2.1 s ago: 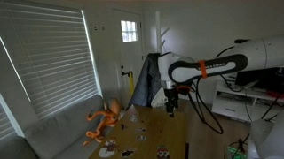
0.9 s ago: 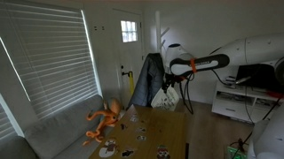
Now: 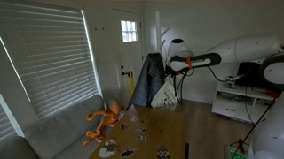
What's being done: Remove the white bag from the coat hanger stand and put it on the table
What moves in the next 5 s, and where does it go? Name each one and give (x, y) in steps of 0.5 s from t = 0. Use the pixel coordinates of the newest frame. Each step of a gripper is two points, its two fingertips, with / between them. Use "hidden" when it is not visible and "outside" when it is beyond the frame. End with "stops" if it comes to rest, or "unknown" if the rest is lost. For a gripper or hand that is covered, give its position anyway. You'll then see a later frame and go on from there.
white tote bag: (166, 95) (166, 95) (166, 95) (166, 95) (166, 95) (167, 94) (168, 92) (170, 91) stops
gripper: (172, 77)/(163, 81) (171, 68)/(163, 71) (171, 64)/(162, 66) (167, 63)/(160, 65) (165, 63)/(161, 65) (163, 63)/(162, 63) (164, 59)/(164, 59) (164, 57)/(164, 58) (167, 58)/(163, 59) (167, 61)/(161, 63) (164, 63)/(162, 63)

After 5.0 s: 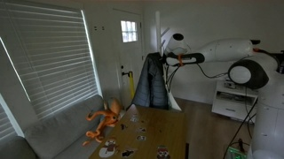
white tote bag: (171, 93) (172, 92) (172, 89) (167, 86) (162, 83) (160, 82) (161, 82) (167, 84) (168, 85) (168, 86) (161, 88)
gripper: (164, 63)/(162, 63) (164, 61)/(163, 61) (164, 51)/(164, 51) (165, 41)/(164, 41) (162, 39)/(161, 39) (161, 39)/(160, 39) (163, 39)/(162, 39) (169, 40)/(169, 40) (171, 42)/(170, 42) (166, 40)/(165, 40) (152, 45)/(152, 45)

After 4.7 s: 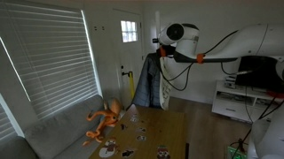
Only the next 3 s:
white tote bag: (165, 86) (158, 90) (152, 94) (145, 104) (140, 114) (137, 123) (137, 123)
gripper: (160, 41)/(160, 41) (146, 50)/(145, 50) (134, 59)/(134, 59) (125, 68)/(125, 68) (130, 76)/(129, 75) (135, 78)/(130, 78) (146, 82)/(137, 84)

